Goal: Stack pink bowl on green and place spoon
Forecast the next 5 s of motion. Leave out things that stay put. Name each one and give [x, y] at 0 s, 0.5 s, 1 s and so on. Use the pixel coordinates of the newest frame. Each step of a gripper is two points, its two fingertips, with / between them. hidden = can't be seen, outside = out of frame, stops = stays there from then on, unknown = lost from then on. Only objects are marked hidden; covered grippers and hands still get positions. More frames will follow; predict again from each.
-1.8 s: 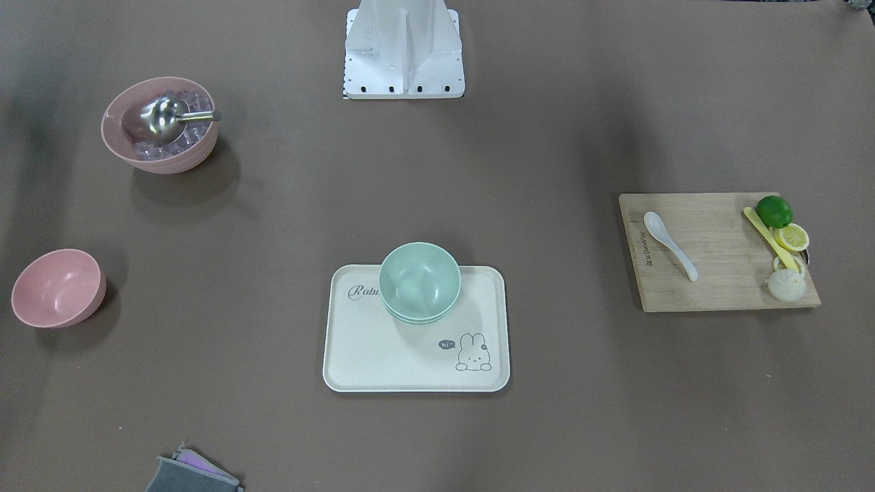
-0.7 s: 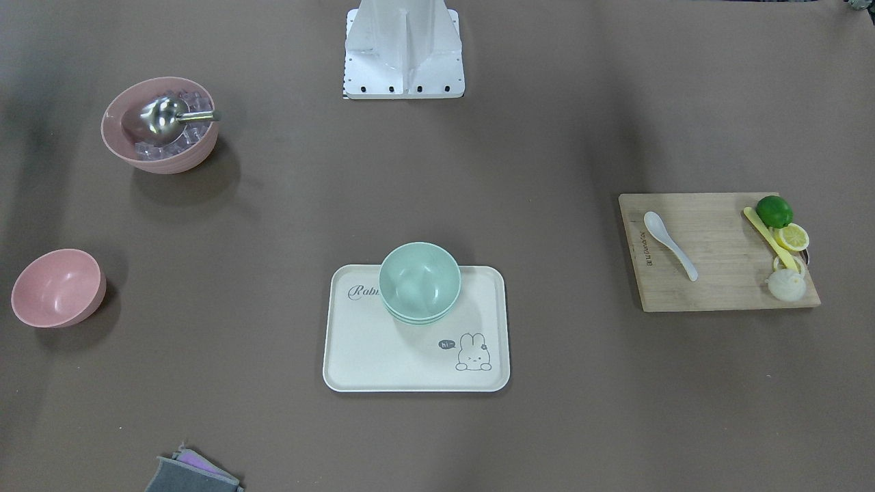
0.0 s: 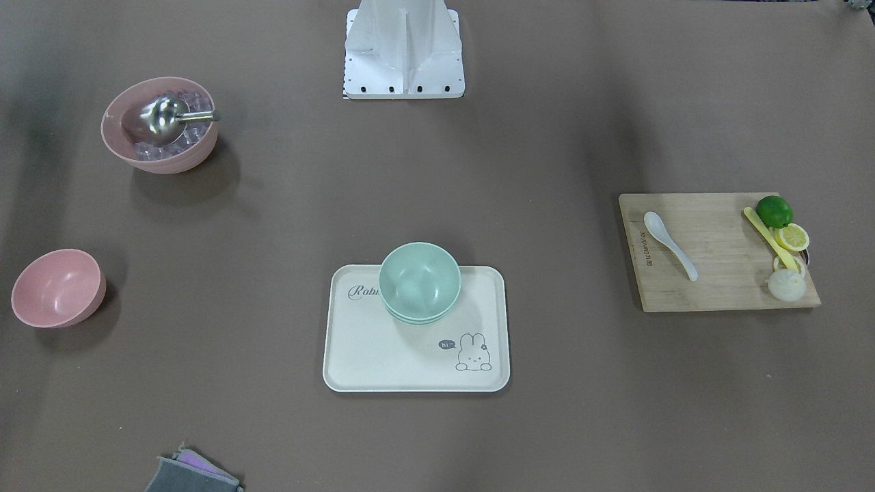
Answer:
empty pink bowl: [59, 288] [59, 288] [59, 288] [59, 288] [59, 288] [60, 288] [69, 287] [90, 289] [125, 296] [161, 303] [240, 293]
robot's left gripper: outside outside outside outside outside outside outside outside outside outside/[863, 175] [823, 216]/[778, 215]
robot's right gripper: outside outside outside outside outside [35, 286]/outside [55, 290]/[25, 294] [54, 295]/[25, 299] [43, 297]/[37, 297] [77, 300]/[75, 300] [204, 291]/[202, 291]

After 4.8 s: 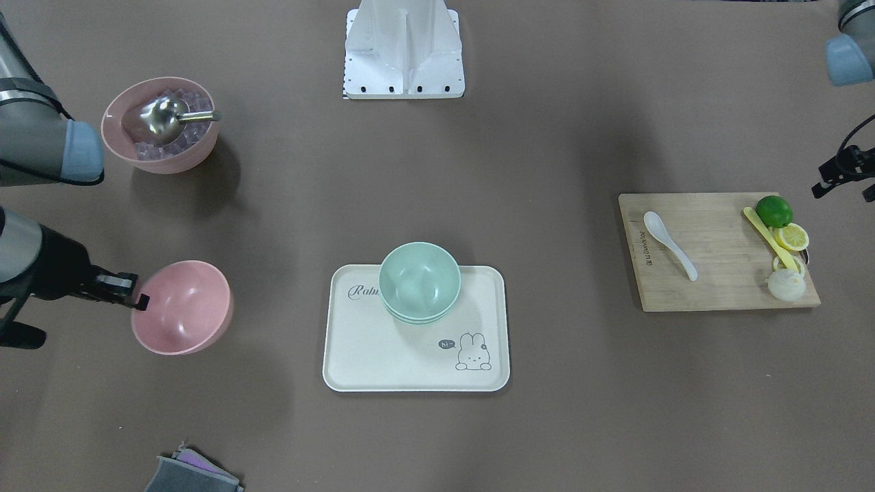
empty pink bowl: [182, 307] [319, 275] [389, 263] [419, 265] [421, 272] stops
white soup spoon: [669, 243] [669, 243] [669, 243] [669, 243] [669, 243] [668, 244] [666, 244] [657, 245] [610, 246] [507, 266] [443, 283]
robot's left gripper: [865, 198]/[817, 194] [782, 233]/[740, 240] [733, 245]/[694, 258] [727, 246]/[689, 260] [721, 247]/[683, 261] [705, 250]/[669, 265] [680, 252]/[657, 261] [665, 254]/[662, 255] [613, 262]/[610, 263] [519, 286]/[516, 288] [439, 304]/[436, 305]
robot's right gripper: [142, 303]/[140, 303] [286, 271]/[283, 271] [365, 251]/[362, 251] [381, 258]/[378, 258] [388, 258]/[384, 257] [409, 258]/[369, 255] [406, 257]/[354, 253] [406, 257]/[354, 253] [332, 264]/[280, 261] [185, 275]/[133, 277] [129, 271]/[76, 276]

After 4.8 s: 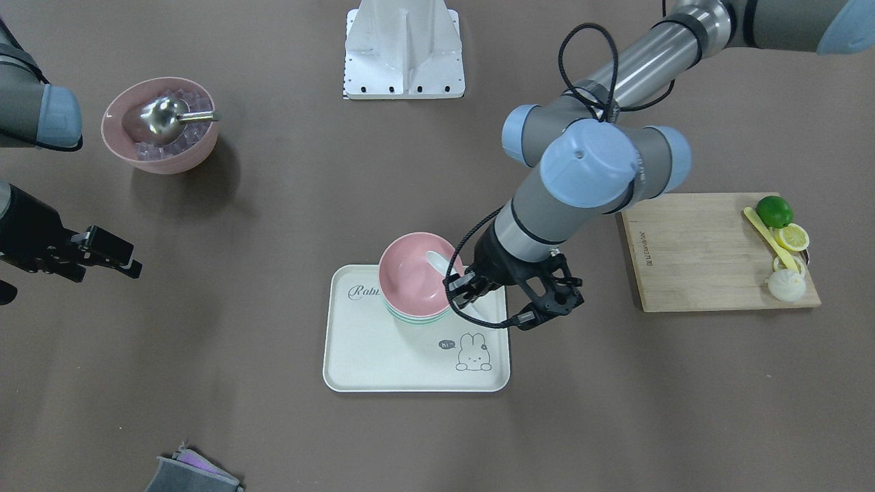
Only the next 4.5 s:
white soup spoon: [448, 277] [435, 289] [422, 301] stops
robot's left gripper: [464, 302]/[460, 303] [433, 300]/[428, 301] [522, 274]/[481, 285] [726, 257]/[681, 254] outside/[827, 213] outside outside outside stops
robot's right gripper: [140, 272]/[87, 276] [126, 271]/[73, 276] [98, 277]/[44, 281] outside outside outside outside outside stops

